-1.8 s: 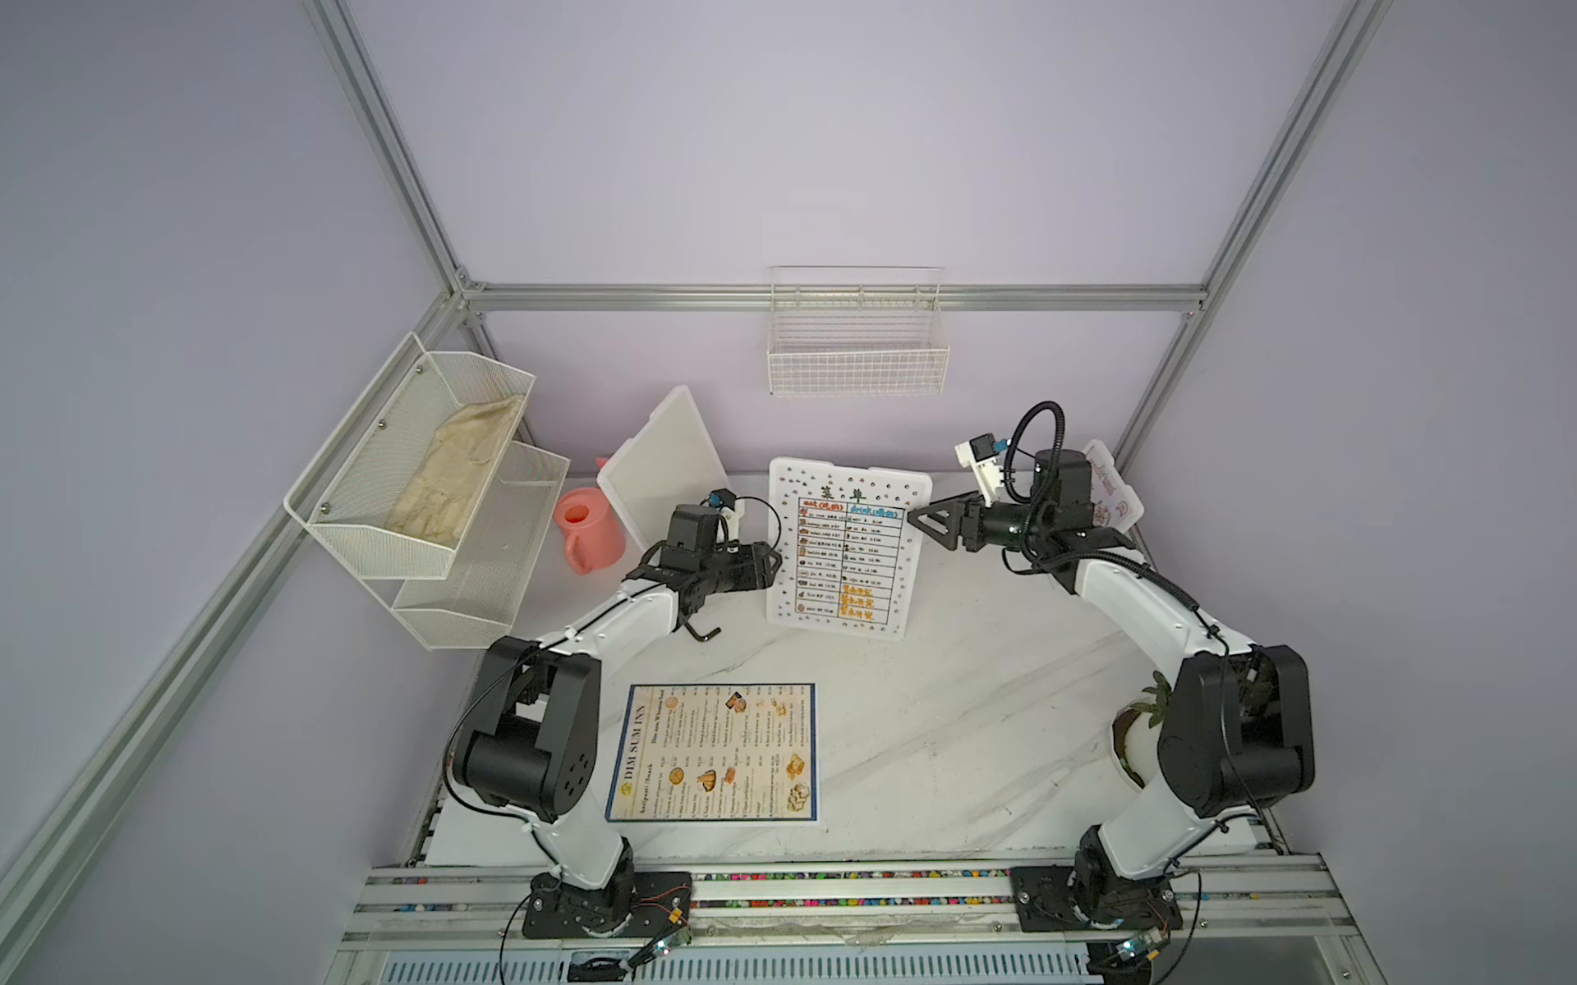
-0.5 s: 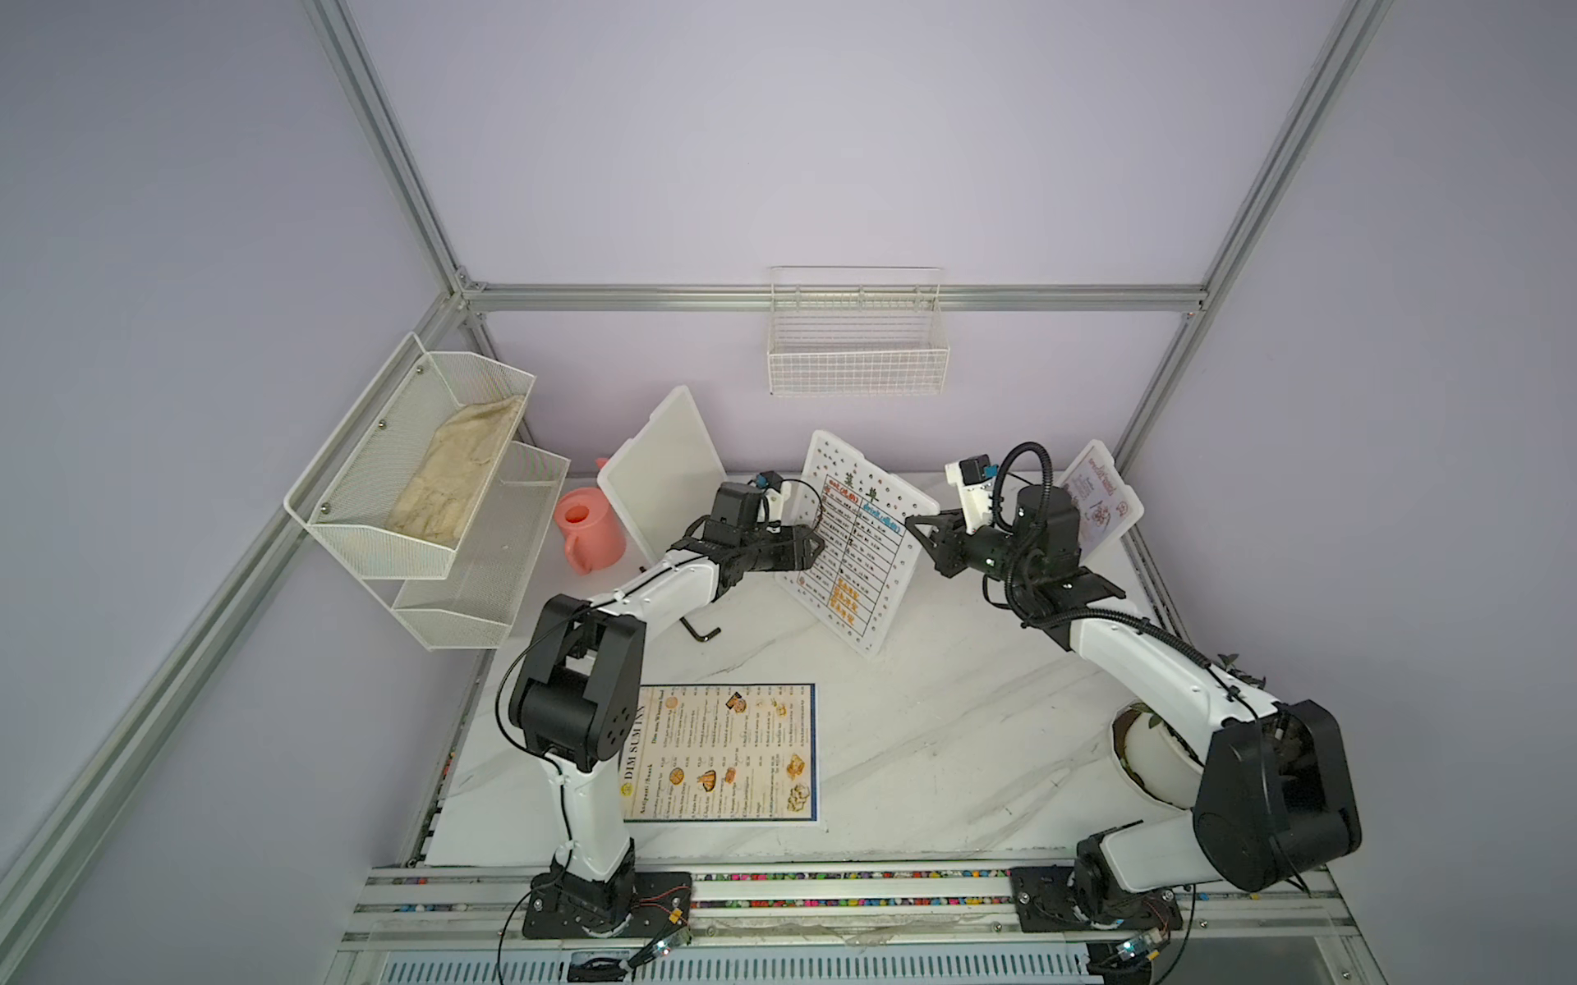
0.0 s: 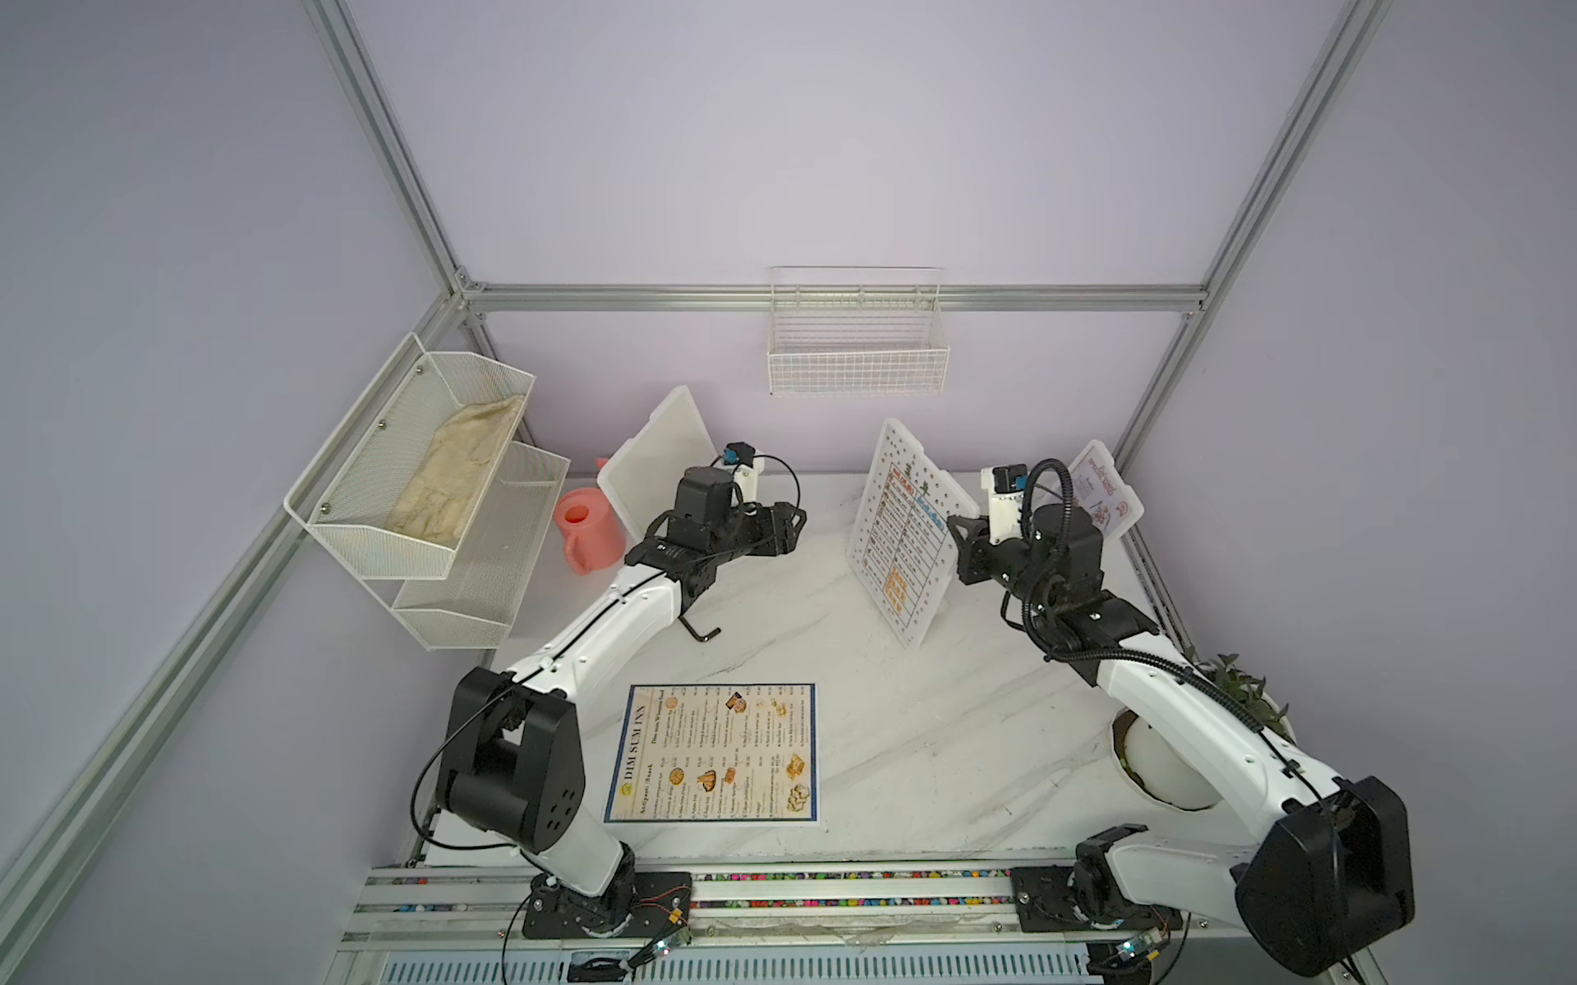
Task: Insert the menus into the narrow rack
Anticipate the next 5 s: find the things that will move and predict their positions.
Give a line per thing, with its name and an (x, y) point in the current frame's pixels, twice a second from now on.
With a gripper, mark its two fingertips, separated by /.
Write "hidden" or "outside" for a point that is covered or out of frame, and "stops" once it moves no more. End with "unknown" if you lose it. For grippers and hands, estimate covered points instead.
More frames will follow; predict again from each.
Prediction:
white holder with printed menu: (909, 532) (973, 495) stops
blank white menu holder: (670, 497) (670, 497) (670, 497) (670, 497) (672, 497) (683, 498) (715, 507) (782, 535) (837, 557) stops
robot's left gripper: (769, 517)/(806, 517) (695, 527)/(750, 527) (601, 535)/(671, 523) (569, 529)/(636, 515) (600, 490)/(645, 485) (634, 488)/(653, 487) (670, 485)/(681, 486) (729, 498)/(738, 500) (773, 512)/(799, 525) (737, 533)/(774, 542) (731, 543)/(759, 545)
robot's right gripper: (952, 519)/(959, 518) (1013, 483)/(1021, 483) (1013, 475)/(1036, 477) (991, 459)/(1028, 455) (907, 493)/(933, 478) (904, 501)/(929, 486) (904, 506)/(928, 493) (906, 508)/(930, 496) (905, 514)/(933, 502) (888, 518)/(924, 510) (886, 521)/(906, 513)

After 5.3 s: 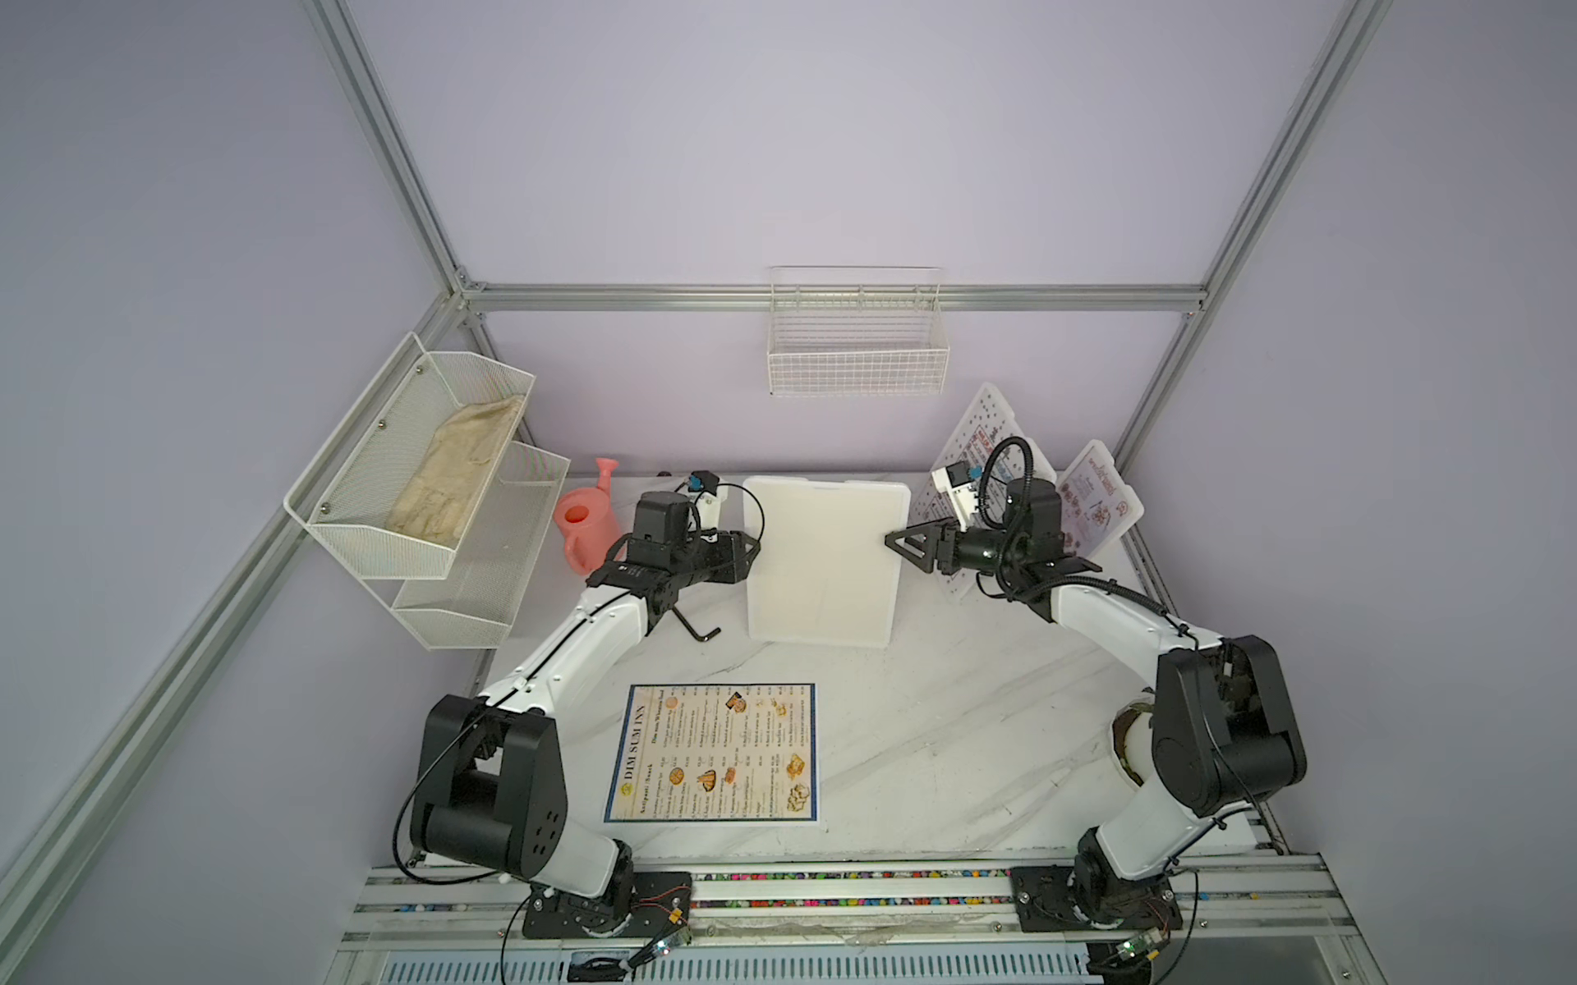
blue-bordered Dim Sum Inn menu: (715, 751) (715, 751) (715, 751) (715, 751) (715, 751) (715, 751) (715, 751) (720, 751) (735, 751) (747, 740) (759, 727)
robot's left gripper: (733, 545)/(760, 547) (733, 542)/(760, 543) (656, 571)/(719, 558) (611, 673)/(675, 642) (574, 727)/(629, 676) (581, 745)/(630, 692) (600, 751)/(647, 699) (613, 748)/(659, 697) (641, 738)/(686, 691) (661, 733)/(706, 689) (690, 731)/(731, 693)
robot's right gripper: (888, 539)/(901, 534) (886, 543)/(896, 539) (893, 556)/(931, 552) (835, 671)/(881, 667) (809, 715)/(858, 717) (803, 731)/(849, 739) (800, 729)/(841, 739) (808, 721)/(846, 735) (817, 711)/(851, 730) (812, 706)/(847, 727) (811, 692)/(844, 713)

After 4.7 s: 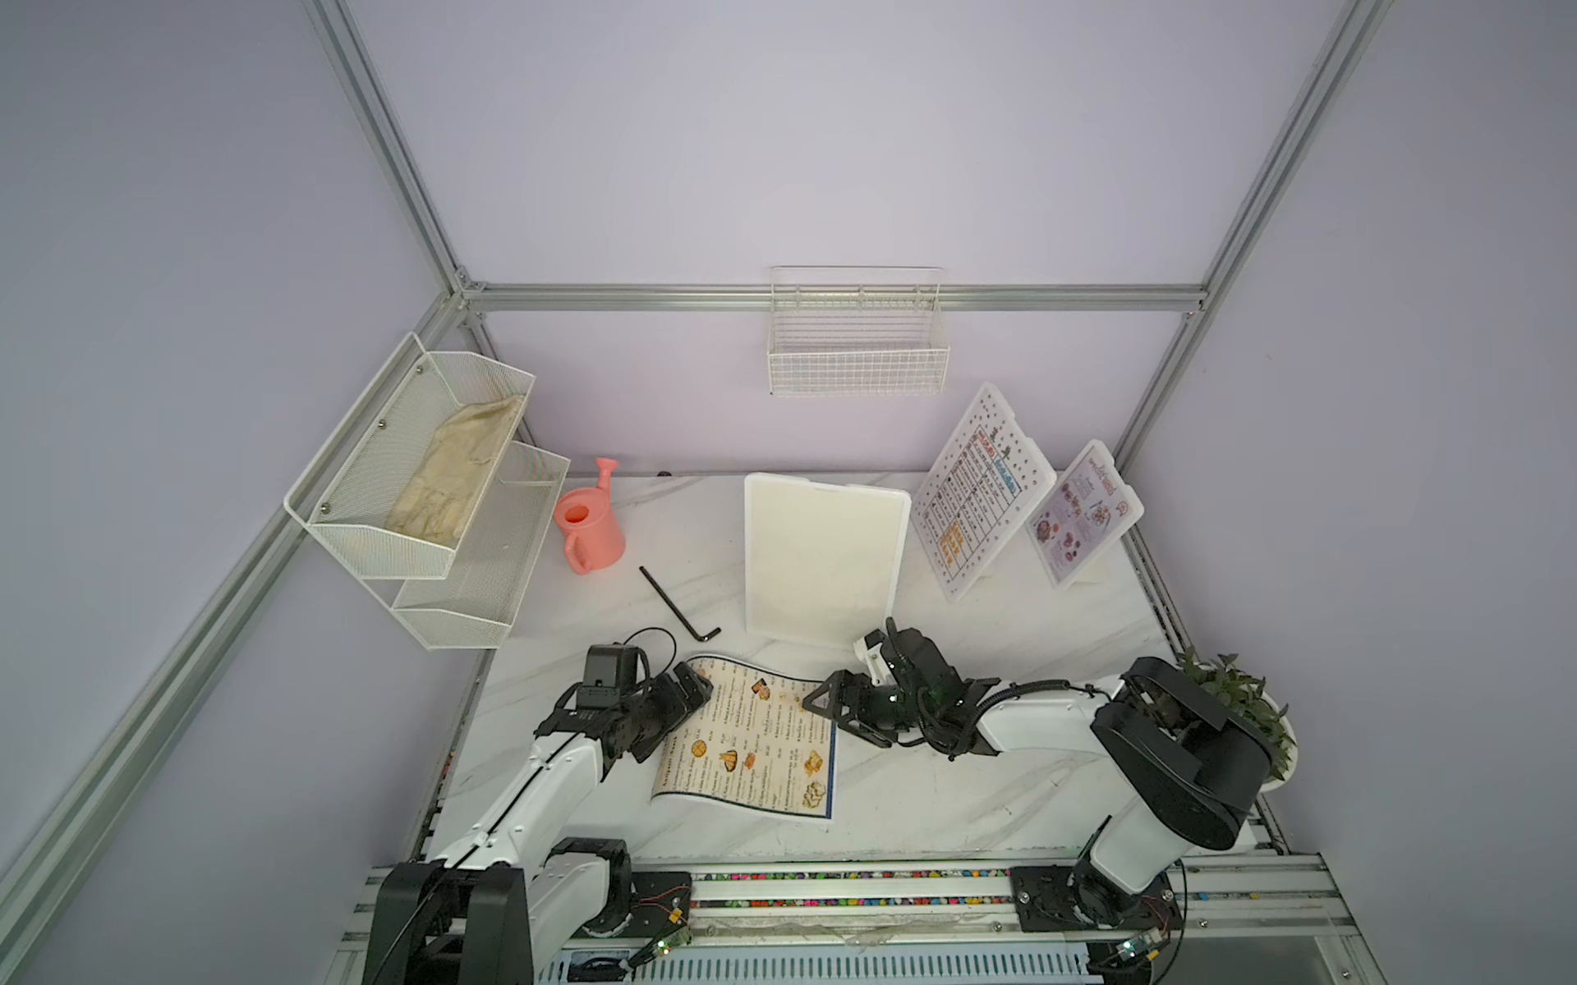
blue-bordered Dim Sum Inn menu: (749, 734) (764, 724) (771, 711) (774, 659) (788, 611) (798, 603) (800, 605) (806, 602) (816, 570) (834, 535) (848, 535)
robot's left gripper: (668, 730)/(711, 688) (704, 727)/(743, 695) (726, 701)/(749, 686) (750, 641)/(770, 634) (779, 554)/(796, 561) (790, 559)/(803, 566) (793, 561)/(805, 566) (795, 562)/(805, 568) (772, 538)/(797, 547) (716, 512)/(750, 512) (747, 537)/(779, 533)
robot's right gripper: (809, 703)/(844, 724) (812, 689)/(842, 709) (843, 684)/(874, 706) (861, 608)/(898, 616) (857, 516)/(880, 502) (814, 532)/(826, 524) (795, 541)/(798, 534) (802, 538)/(802, 537) (809, 522)/(809, 522) (876, 445)/(877, 445) (910, 491)/(911, 492)

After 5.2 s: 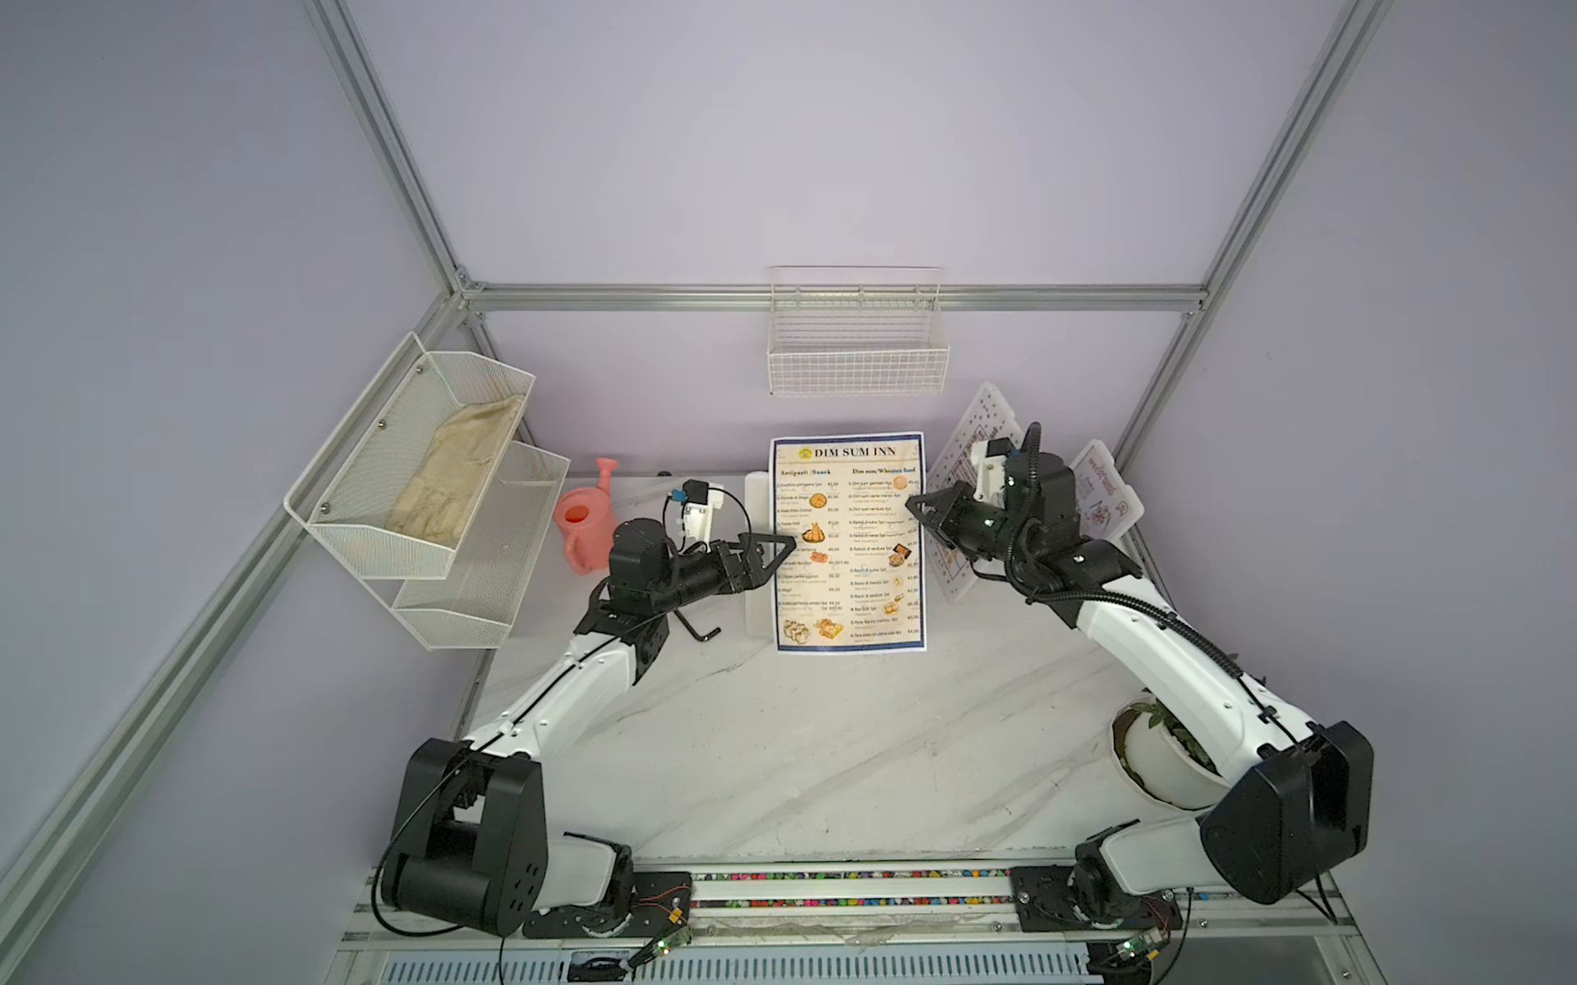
blue-bordered Dim Sum Inn menu: (850, 542) (855, 545) (854, 556) (855, 563) (848, 558) (851, 541) (851, 521) (846, 497) (841, 491) (840, 483) (842, 467)
robot's left gripper: (763, 549)/(794, 544) (790, 542)/(804, 541) (795, 542)/(802, 541) (797, 549)/(799, 549) (800, 547)/(801, 547) (803, 537)/(804, 537) (796, 505)/(797, 505) (789, 485)/(790, 485) (793, 478)/(793, 478) (788, 468)/(788, 469) (779, 461)/(780, 462)
robot's right gripper: (910, 502)/(912, 503) (914, 505)/(915, 506) (912, 510)/(913, 511) (915, 513)/(915, 514) (906, 518)/(911, 526) (902, 513)/(911, 519) (899, 501)/(909, 505) (903, 495)/(909, 495) (902, 477)/(904, 474) stops

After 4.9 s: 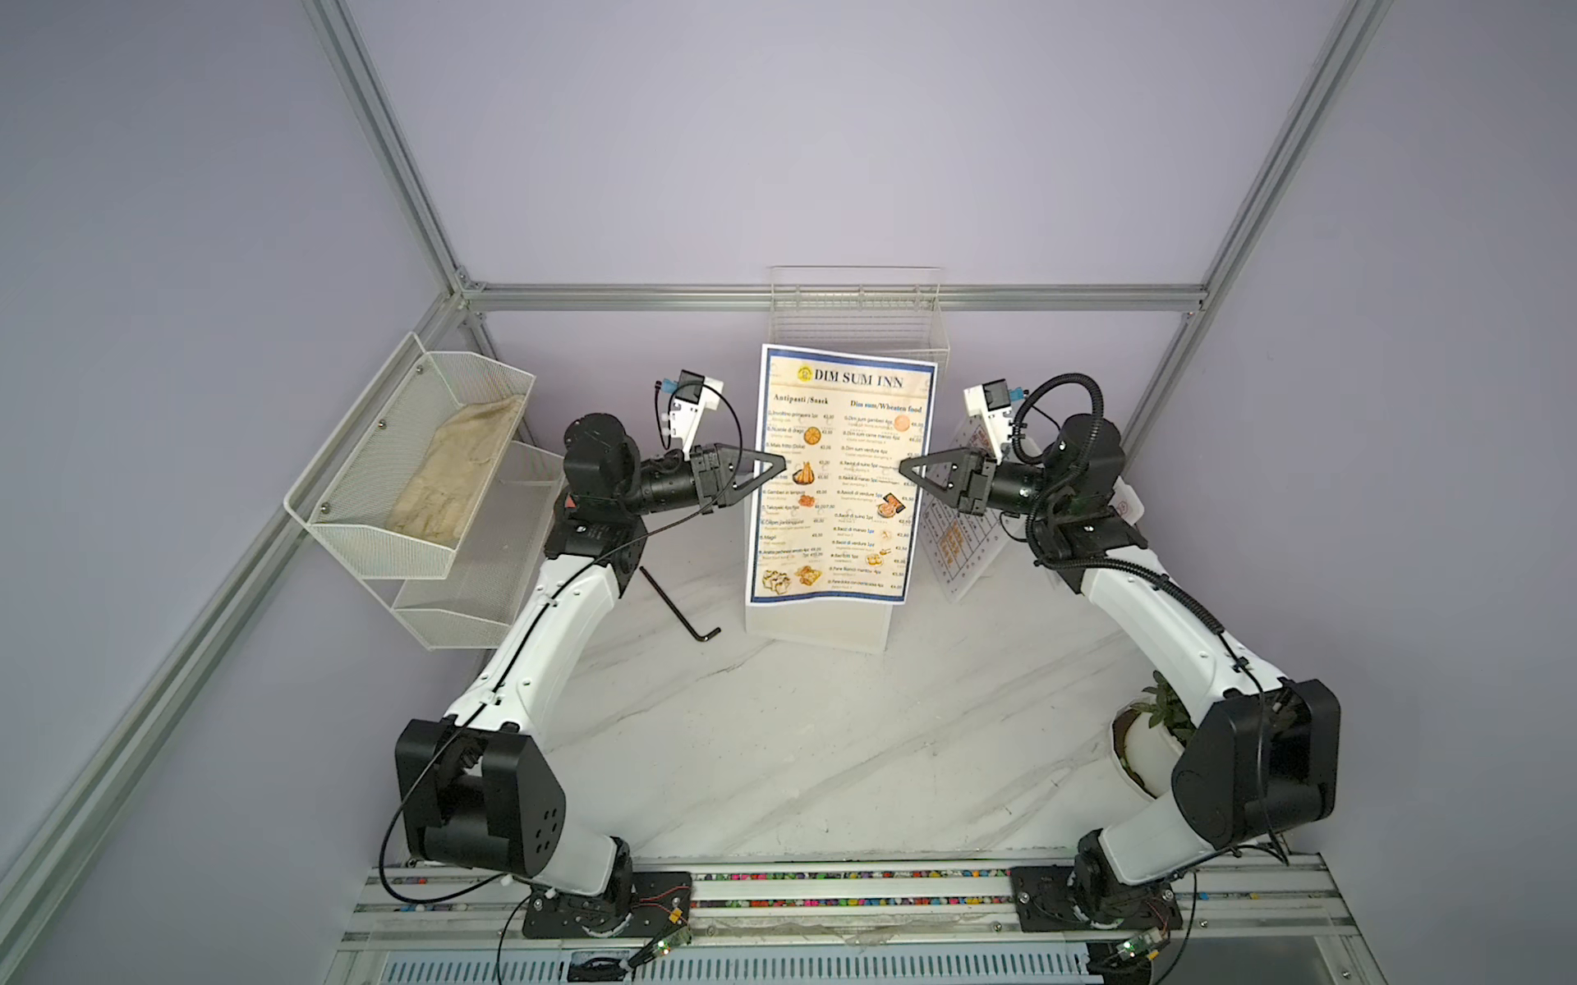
blue-bordered Dim Sum Inn menu: (840, 475) (847, 436) (851, 395) (850, 368) (843, 354) (839, 335) (830, 338) stops
robot's left gripper: (782, 463)/(783, 463) (773, 443)/(780, 447) (776, 425)/(784, 428) (774, 415)/(783, 416) (766, 395)/(775, 397) (760, 386)/(770, 386) (754, 380)/(764, 381) stops
robot's right gripper: (902, 467)/(903, 465) (909, 439)/(910, 438) (909, 401)/(910, 401) (907, 378)/(908, 378) (893, 364)/(893, 364) (884, 346)/(884, 346) (875, 350)/(875, 350) (867, 363)/(867, 363) stops

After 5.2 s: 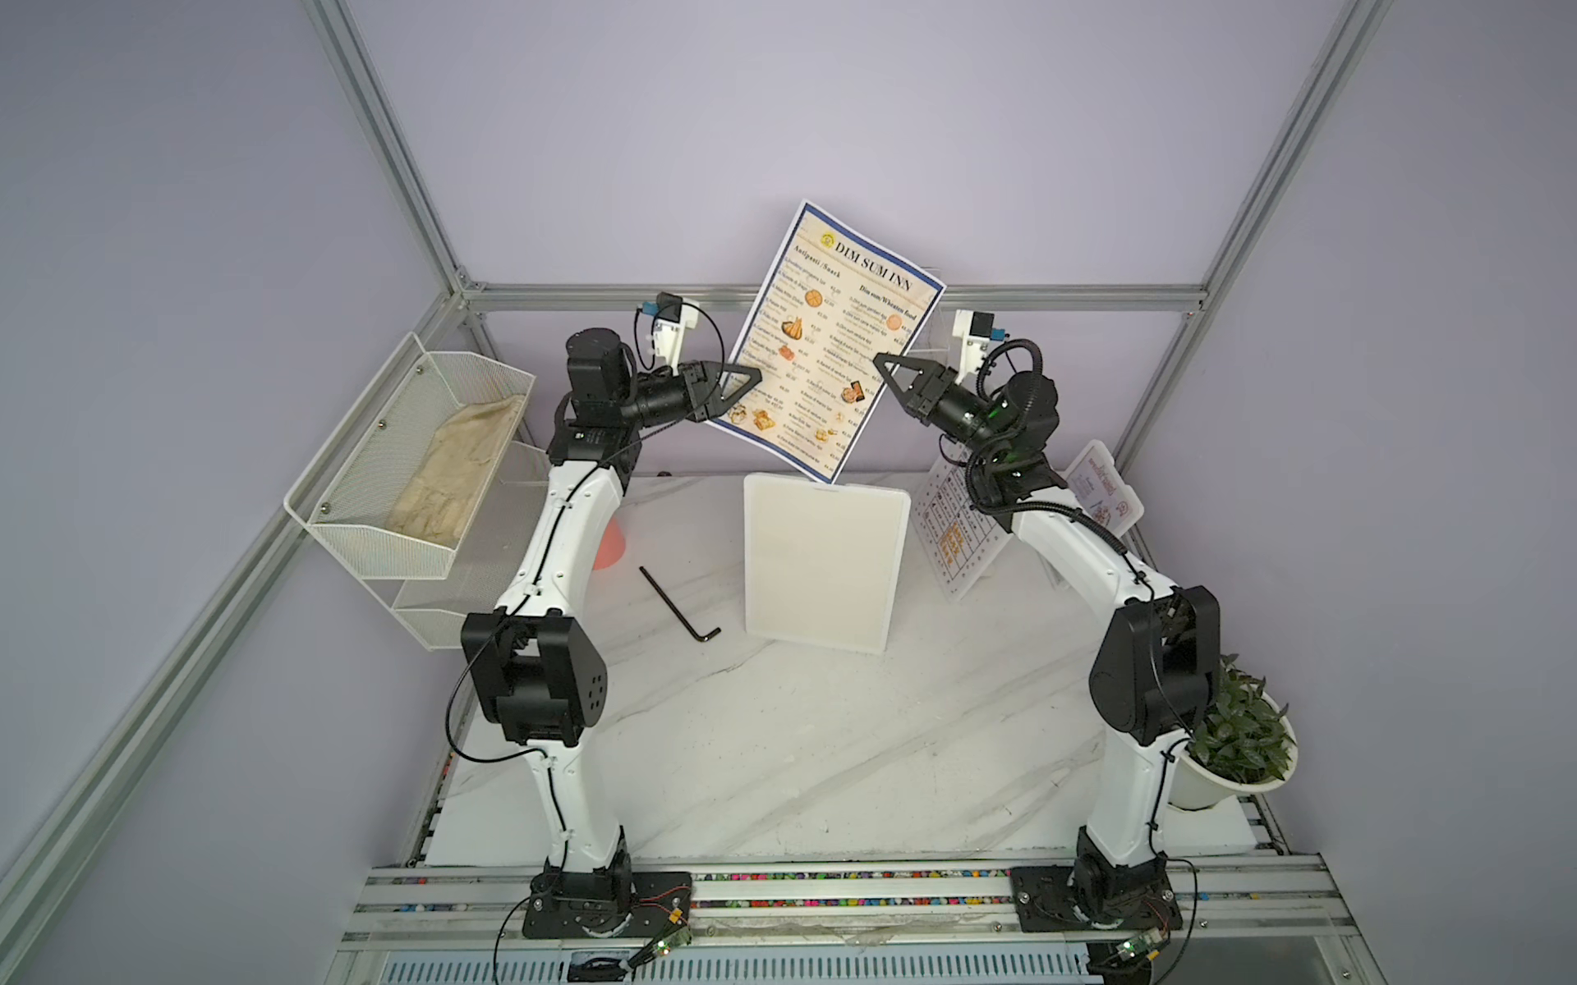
blue-bordered Dim Sum Inn menu: (825, 340) (825, 348) (827, 345) (832, 345) (836, 352) (841, 352) (846, 347) stops

